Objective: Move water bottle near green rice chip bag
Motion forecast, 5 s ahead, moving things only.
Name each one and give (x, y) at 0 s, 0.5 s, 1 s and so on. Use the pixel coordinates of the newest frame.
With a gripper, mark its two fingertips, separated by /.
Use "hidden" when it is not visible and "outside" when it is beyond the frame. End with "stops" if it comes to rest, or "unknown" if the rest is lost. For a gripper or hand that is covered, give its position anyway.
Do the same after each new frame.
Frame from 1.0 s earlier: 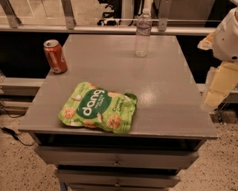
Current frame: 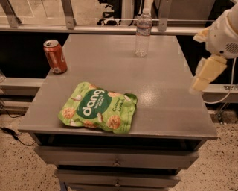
robot gripper with yellow fingers: (192, 91)/(194, 38) (178, 75)/(186, 29) (164, 59)/(178, 20) (153, 48)/(170, 15) (140, 39)/(160, 12) (136, 37)/(155, 14) (132, 37)/(149, 18) (134, 35)/(143, 23) (136, 32)/(143, 22) (135, 33)/(142, 23) (133, 36)/(140, 25)

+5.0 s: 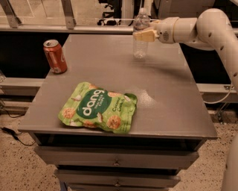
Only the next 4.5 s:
clear plastic water bottle: (141, 34) (135, 39) (134, 40) (135, 45) (138, 55) (139, 63) (139, 69) stops
robot gripper with yellow fingers: (133, 36)/(140, 25) (128, 41)/(136, 30) (126, 44)/(134, 31) (127, 50)/(135, 35) (130, 59)/(138, 43) (132, 67)/(139, 50) (132, 74)/(139, 56) (134, 80)/(142, 52) (136, 87)/(145, 48) (141, 90)/(147, 47)

